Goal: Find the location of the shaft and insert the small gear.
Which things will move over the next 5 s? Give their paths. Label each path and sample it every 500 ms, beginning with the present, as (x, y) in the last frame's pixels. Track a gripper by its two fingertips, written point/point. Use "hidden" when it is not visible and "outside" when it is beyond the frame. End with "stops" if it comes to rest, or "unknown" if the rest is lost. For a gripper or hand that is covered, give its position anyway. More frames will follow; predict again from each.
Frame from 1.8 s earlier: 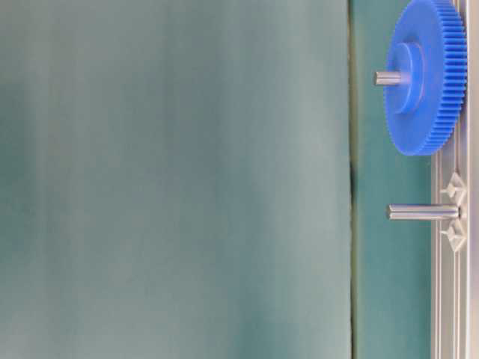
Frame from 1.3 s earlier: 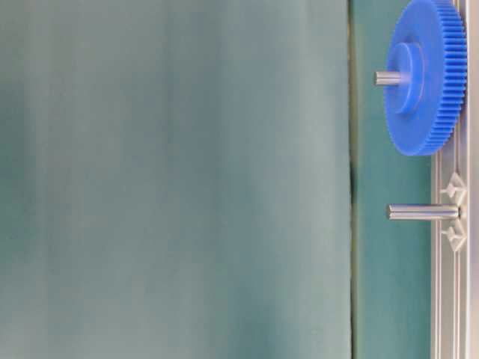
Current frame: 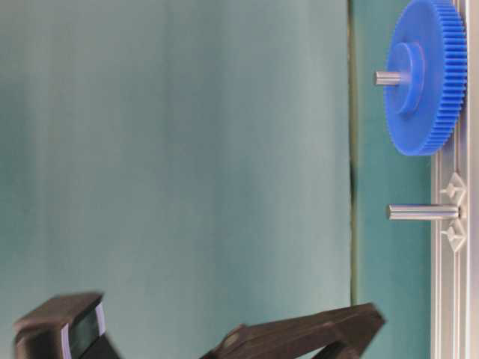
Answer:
black robot gripper: (379, 314)/(375, 310) (432, 296)/(427, 291) (477, 282)/(472, 277) outside outside outside outside outside outside outside outside

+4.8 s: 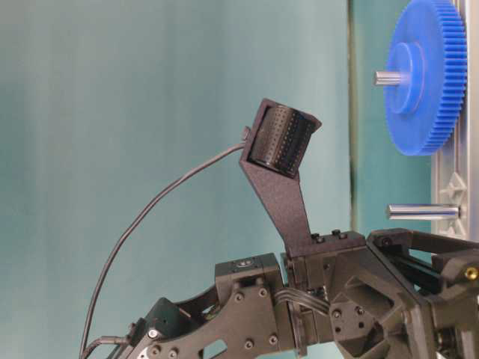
small blue gear: hidden hidden hidden hidden hidden (462, 264) (417, 246) (363, 225) (341, 217) (346, 213) (351, 209)
black robot gripper: outside outside outside outside outside (467, 277)/(459, 262) (414, 251)/(404, 241) (356, 228)/(351, 222) (334, 218)/(332, 215) (340, 213)/(337, 211) (345, 207)/(342, 207)

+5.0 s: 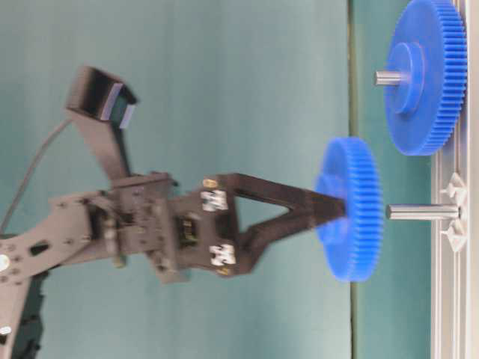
small blue gear: (351, 209) (379, 212) (386, 213) (393, 213) (397, 213) (396, 213) (396, 213) (440, 212) stops
black robot gripper: (345, 207)/(342, 207) (375, 212)/(370, 211) (383, 212)/(378, 211) (390, 213)/(385, 211) (394, 213)/(389, 212) (394, 214)/(389, 212) (387, 215)/(382, 212) (370, 215)/(365, 211) (361, 212)/(357, 209) (353, 206)/(349, 204) (343, 205)/(339, 204)

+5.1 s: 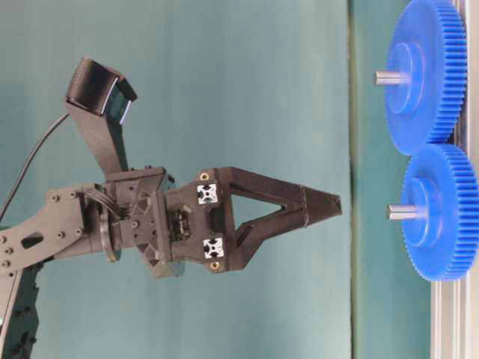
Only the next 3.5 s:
black robot gripper: (341, 205)/(337, 203) (332, 205)/(329, 203) (327, 205)/(323, 203) (327, 205)/(323, 203) (328, 205)/(324, 203) (326, 203)/(323, 202) (324, 201)/(321, 200) (322, 200)/(319, 199)

